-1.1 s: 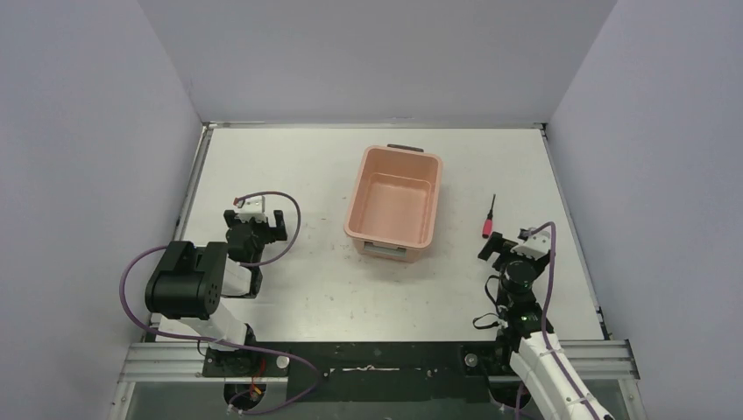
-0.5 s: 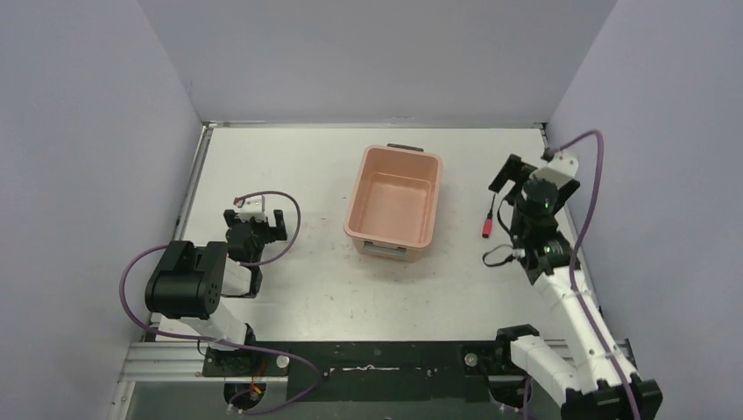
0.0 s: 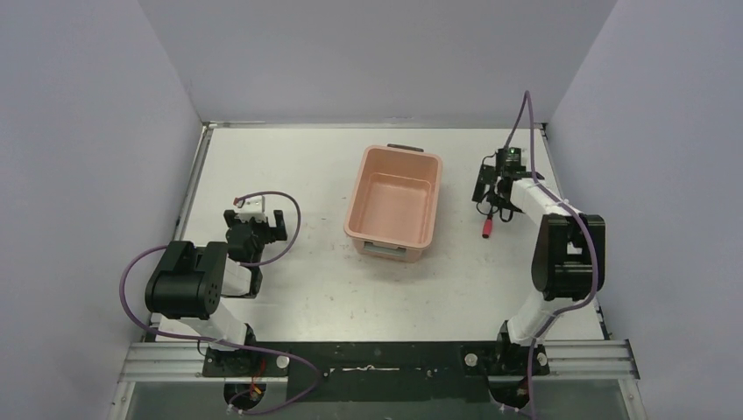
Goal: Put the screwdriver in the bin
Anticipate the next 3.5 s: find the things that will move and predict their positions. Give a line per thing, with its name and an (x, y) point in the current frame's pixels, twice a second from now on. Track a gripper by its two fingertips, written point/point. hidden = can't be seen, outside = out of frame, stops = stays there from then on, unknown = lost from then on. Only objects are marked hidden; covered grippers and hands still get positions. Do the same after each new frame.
red-handled screwdriver: (489, 217) (490, 208) (485, 183) (435, 189) (395, 218) (399, 221) stops
right gripper: (477, 200)/(511, 207) (486, 205)/(495, 207) (481, 180)/(490, 182) (431, 188)/(440, 190) (388, 219)/(402, 219) (382, 211)/(420, 207) (419, 180)/(474, 183) (481, 165)/(541, 178)

